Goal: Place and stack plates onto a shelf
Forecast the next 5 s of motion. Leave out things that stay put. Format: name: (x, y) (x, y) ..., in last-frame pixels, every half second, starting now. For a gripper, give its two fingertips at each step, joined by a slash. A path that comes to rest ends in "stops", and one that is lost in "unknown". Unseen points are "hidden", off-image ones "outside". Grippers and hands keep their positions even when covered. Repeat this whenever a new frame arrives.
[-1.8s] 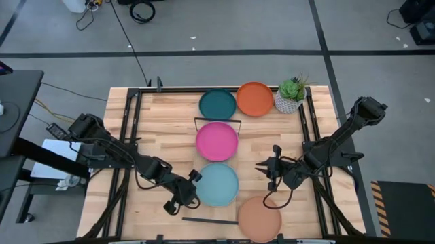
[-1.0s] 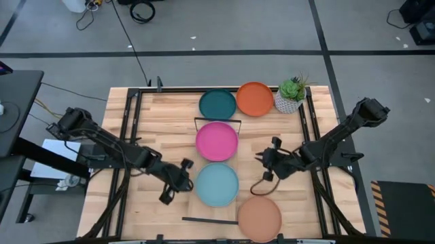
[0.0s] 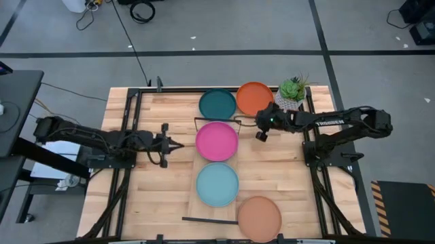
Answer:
orange plate: (255, 99) (255, 99) (255, 99) (256, 99) (254, 102) (248, 100) (234, 113) (221, 142) (217, 145) (217, 141) (216, 140)
robot's left gripper: (184, 145)/(184, 146) (183, 138)/(183, 139) (183, 138)/(183, 139) (183, 138)/(183, 138) (184, 137)/(184, 138) (182, 131)/(182, 131) (180, 134)/(180, 135) (180, 134)/(180, 135) (182, 135)/(182, 136) (182, 137)/(182, 137) (186, 131)/(187, 132)
robot's right gripper: (255, 121)/(256, 119) (256, 117)/(259, 111) (259, 117)/(261, 111) (259, 116)/(259, 115) (256, 120)/(256, 120) (250, 119)/(250, 118) (243, 132)/(243, 131) (235, 160)/(235, 159) (230, 155)/(230, 155) (232, 155)/(231, 152) (234, 155)/(233, 150)

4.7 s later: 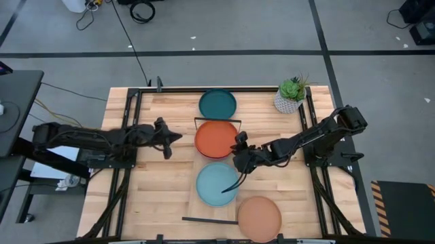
orange plate: (216, 140) (216, 140) (217, 139) (218, 139) (218, 139) (218, 139) (216, 141) (211, 151) stops
dark teal plate: (217, 105) (217, 105) (217, 105) (217, 105) (217, 105) (216, 106) (215, 110) (213, 118) (208, 112) (204, 107) (194, 130)
wooden shelf with black handles: (214, 172) (214, 172) (215, 172) (216, 171) (216, 171) (216, 171) (216, 173) (214, 182) stops
light blue plate: (217, 184) (217, 184) (218, 184) (218, 184) (218, 184) (218, 184) (218, 185) (217, 195) stops
robot's left gripper: (182, 135)/(182, 136) (188, 125)/(188, 126) (197, 111)/(198, 113) (200, 104)/(203, 108) (199, 104)/(204, 109) (199, 106)/(205, 111) (198, 109)/(200, 111) (202, 108)/(202, 108) (198, 100)/(198, 100) (189, 79)/(189, 79) (192, 107)/(192, 107)
robot's right gripper: (232, 151)/(231, 147) (237, 155)/(236, 150) (245, 164)/(245, 159) (249, 167)/(249, 162) (245, 168)/(245, 163) (240, 167)/(240, 162) (239, 167)/(239, 162) (241, 168)/(241, 164) (243, 164)/(243, 160) (243, 164)/(243, 160) (252, 163)/(252, 158)

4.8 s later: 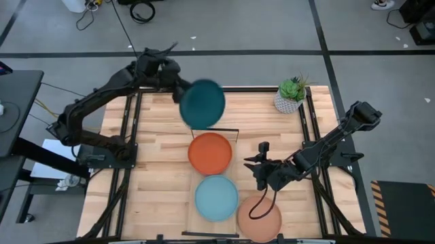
dark teal plate: (202, 104) (189, 158) (202, 162) (209, 154) (210, 152) (210, 152) (211, 151) (210, 148) (209, 140) stops
wooden shelf with black handles: (213, 184) (213, 184) (213, 184) (213, 184) (213, 184) (213, 183) (213, 182) (212, 178) (211, 168) stops
light blue plate: (216, 198) (216, 198) (216, 198) (216, 198) (216, 198) (216, 197) (216, 196) (216, 193) (215, 183) stops
robot's left gripper: (193, 85)/(193, 85) (187, 136)/(187, 136) (190, 143)/(191, 144) (194, 134)/(194, 134) (195, 138)/(199, 141) (209, 137)/(209, 142) (211, 128)/(210, 136) (211, 115)/(210, 123) (208, 107)/(207, 115) (215, 121)/(214, 129) (216, 157)/(215, 166)
robot's right gripper: (244, 164)/(244, 160) (259, 161)/(259, 157) (263, 170)/(263, 166) (268, 179)/(267, 174) (270, 183)/(270, 178) (270, 182)/(269, 178) (266, 177)/(266, 172) (265, 175)/(265, 170) (265, 174)/(265, 170) (266, 175)/(265, 171) (265, 194)/(265, 189)

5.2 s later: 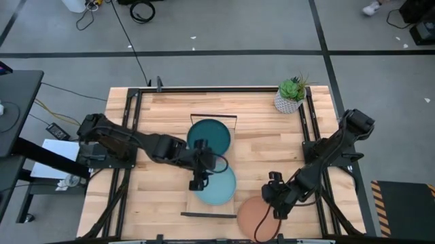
peach plate: (260, 219) (260, 219) (263, 220) (265, 210) (247, 190) (222, 179) (216, 182) stops
robot's left gripper: (214, 164)/(213, 173) (211, 168)/(211, 178) (211, 169)/(211, 179) (207, 174)/(206, 183) (200, 150)/(200, 160) (192, 141)/(193, 151) (190, 142)/(191, 152) (190, 153)/(191, 162) (192, 163)/(192, 172) (189, 167)/(190, 176) (183, 169)/(184, 178)
robot's right gripper: (267, 201)/(266, 196) (268, 204)/(268, 197) (270, 199)/(270, 199) (269, 189)/(269, 189) (258, 167)/(258, 167) (228, 157)/(228, 157) (219, 164)/(219, 162) (225, 165)/(225, 160) (229, 182)/(229, 178) (229, 187)/(229, 183) (238, 180)/(238, 176)

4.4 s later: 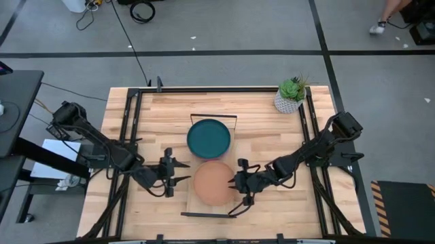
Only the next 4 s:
robot's left gripper: (190, 168)/(191, 177) (186, 171)/(186, 179) (175, 162)/(176, 170) (176, 155)/(176, 159) (174, 153)/(174, 155) stops
robot's right gripper: (229, 187)/(229, 182) (234, 182)/(233, 178) (253, 169)/(253, 165) (263, 154)/(263, 150) (270, 145)/(270, 144) (269, 150)/(269, 149) stops

